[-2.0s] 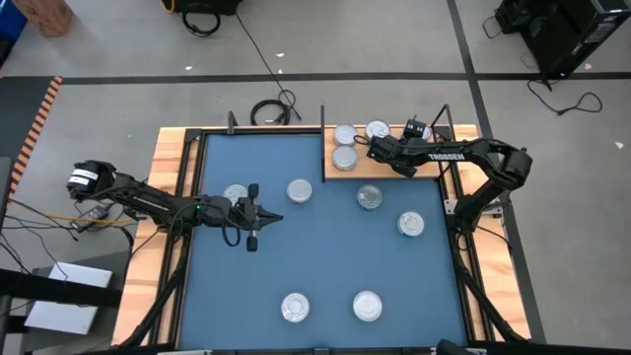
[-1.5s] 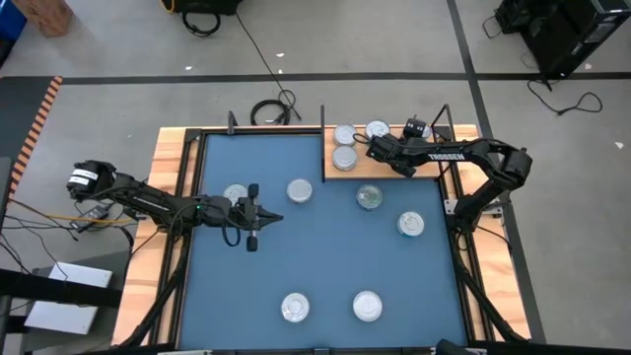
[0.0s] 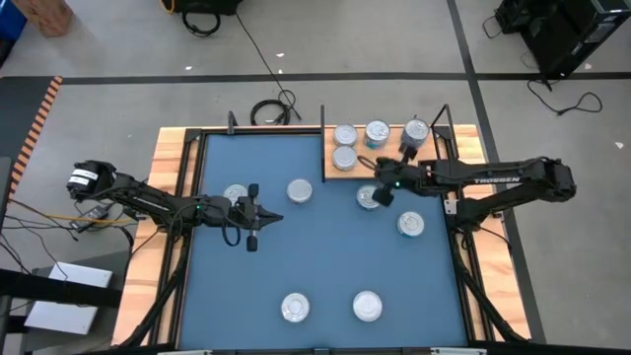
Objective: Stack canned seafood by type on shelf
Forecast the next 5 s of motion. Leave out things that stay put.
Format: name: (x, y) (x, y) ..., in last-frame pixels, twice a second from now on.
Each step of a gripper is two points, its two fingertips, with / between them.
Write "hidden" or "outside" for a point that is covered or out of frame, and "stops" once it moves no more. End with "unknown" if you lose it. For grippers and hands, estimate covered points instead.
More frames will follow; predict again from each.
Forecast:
silver can with pale green label: (368, 306) (368, 306) (368, 306) (361, 297) (351, 275) (343, 254) (340, 246) (340, 246) (340, 246) (334, 248) (328, 250)
robot's left gripper: (283, 218)/(283, 218) (283, 218)/(283, 218) (283, 218)/(283, 218) (283, 218)/(283, 218) (283, 218)/(283, 218) (283, 220)/(283, 220) (286, 224)/(286, 225) (303, 242)/(303, 242) (313, 249)/(313, 249) stops
robot's right gripper: (378, 168)/(379, 167) (361, 241)/(361, 240) (367, 294)/(367, 293) (365, 306)/(365, 305) (352, 277)/(352, 277) (342, 247)/(342, 246) (331, 241)/(331, 241) (346, 244)/(346, 244) (354, 237)/(354, 237) (357, 238)/(357, 238) (339, 248)/(339, 246)

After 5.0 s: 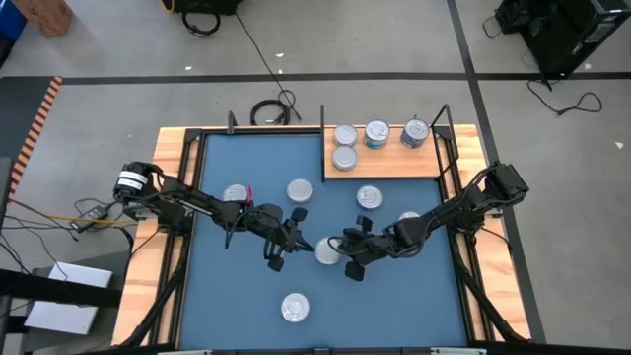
silver can with pale green label: (328, 250) (328, 250) (328, 250) (330, 248) (327, 245) (326, 238) (324, 232) (327, 228) (333, 229) stops
robot's left gripper: (313, 250)/(313, 250) (315, 253)/(312, 258) (320, 256)/(317, 260) (321, 255)/(320, 256) (323, 254)/(323, 254) (323, 246)/(323, 246) (325, 233)/(325, 233) (325, 217)/(325, 217) (320, 221)/(320, 221) (311, 224)/(311, 224) (299, 228)/(299, 228)
robot's right gripper: (339, 248)/(339, 246) (347, 244)/(347, 243) (352, 243)/(352, 243) (351, 244)/(351, 243) (351, 246)/(351, 246) (351, 247)/(351, 246) (350, 248)/(350, 247) (349, 249)/(349, 248) (348, 250)/(350, 245) (336, 240)/(339, 229) (330, 232)/(335, 213)

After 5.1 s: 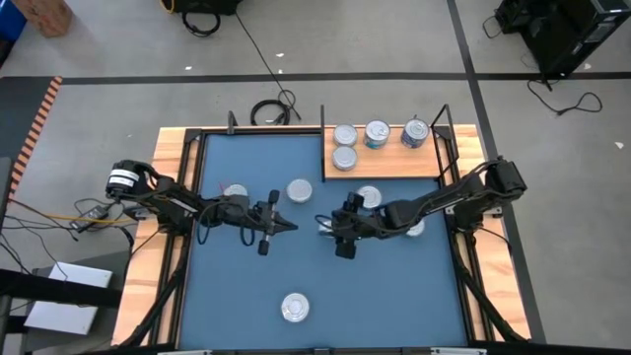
silver can with pale green label: (332, 229) (332, 226) (333, 220) (347, 184) (355, 149) (351, 135) (347, 134) stops
robot's right gripper: (330, 234)/(334, 214) (330, 232)/(332, 217) (328, 228)/(329, 218) (349, 192)/(350, 183) (351, 150)/(352, 142) (347, 134)/(348, 126) (343, 135)/(344, 125) (343, 137)/(344, 125) (342, 141)/(345, 129) stops

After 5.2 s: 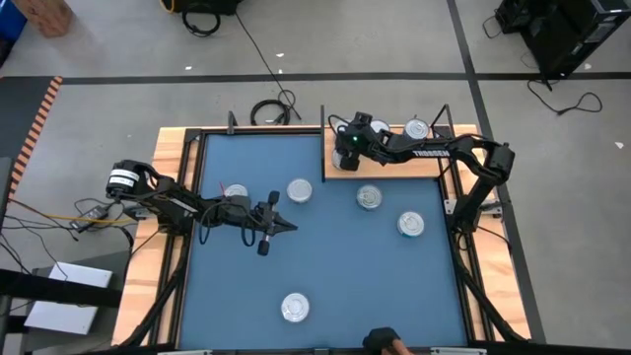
robot's left gripper: (297, 229)/(297, 229) (297, 229)/(297, 229) (297, 229)/(297, 229) (297, 229)/(297, 229) (296, 229)/(296, 229) (291, 224)/(290, 224) (282, 221)/(282, 221) (274, 215)/(274, 215) (253, 211)/(253, 213) (245, 206)/(247, 212) (241, 201)/(244, 207)
robot's right gripper: (341, 143)/(345, 130) (342, 149)/(344, 144) (344, 155)/(344, 155) (345, 157)/(345, 157) (345, 158)/(345, 158) (345, 162)/(346, 162) (345, 161)/(345, 161) (340, 173)/(340, 172) (339, 189)/(339, 189) (340, 198)/(340, 198) (339, 200)/(339, 200)

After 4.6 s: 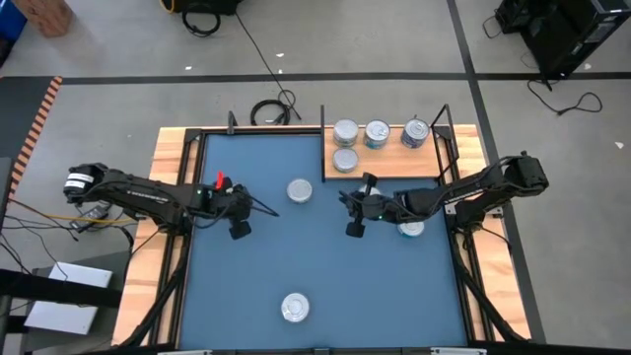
silver pull-tab can: (236, 196) (236, 196) hidden hidden hidden hidden hidden (262, 224) (262, 224) (263, 224) (271, 230)
robot's left gripper: (245, 205)/(247, 210) (241, 200)/(244, 207) (241, 201)/(242, 205) (250, 208)/(250, 209) (256, 215)/(256, 216) (245, 200)/(245, 201) (260, 212)/(260, 213) (262, 216)/(262, 216) (250, 214)/(250, 215) (250, 214)/(250, 214) (263, 218)/(263, 218)
robot's right gripper: (340, 199)/(340, 199) (339, 200)/(339, 200) (339, 202)/(339, 201) (339, 203)/(339, 203) (339, 211)/(339, 211) (339, 212)/(339, 212) (340, 221)/(340, 221) (339, 229)/(339, 229) (339, 233)/(339, 233) (336, 234)/(336, 234) (325, 232)/(325, 232)

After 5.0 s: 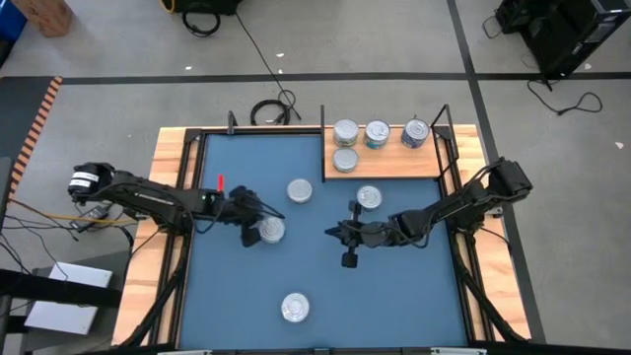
silver pull-tab can: (271, 230) (280, 238) (279, 240) (279, 243) (280, 243) (282, 243) (284, 243) stops
robot's left gripper: (263, 218)/(263, 218) (278, 223)/(278, 223) (268, 237)/(268, 237) (273, 239)/(273, 239) (281, 237)/(281, 237) (273, 244)/(273, 244) (271, 248)/(271, 248) (281, 245)/(281, 245) (293, 237)/(293, 237) (285, 233)/(285, 234) (277, 231)/(277, 231)
robot's right gripper: (325, 232)/(325, 232) (323, 231)/(323, 231) (323, 239)/(323, 238) (323, 240)/(323, 239) (322, 240)/(323, 239) (322, 242)/(322, 241) (322, 243)/(322, 242) (317, 241)/(317, 241) (315, 238)/(315, 236) (304, 246)/(304, 244) (295, 251)/(294, 243)

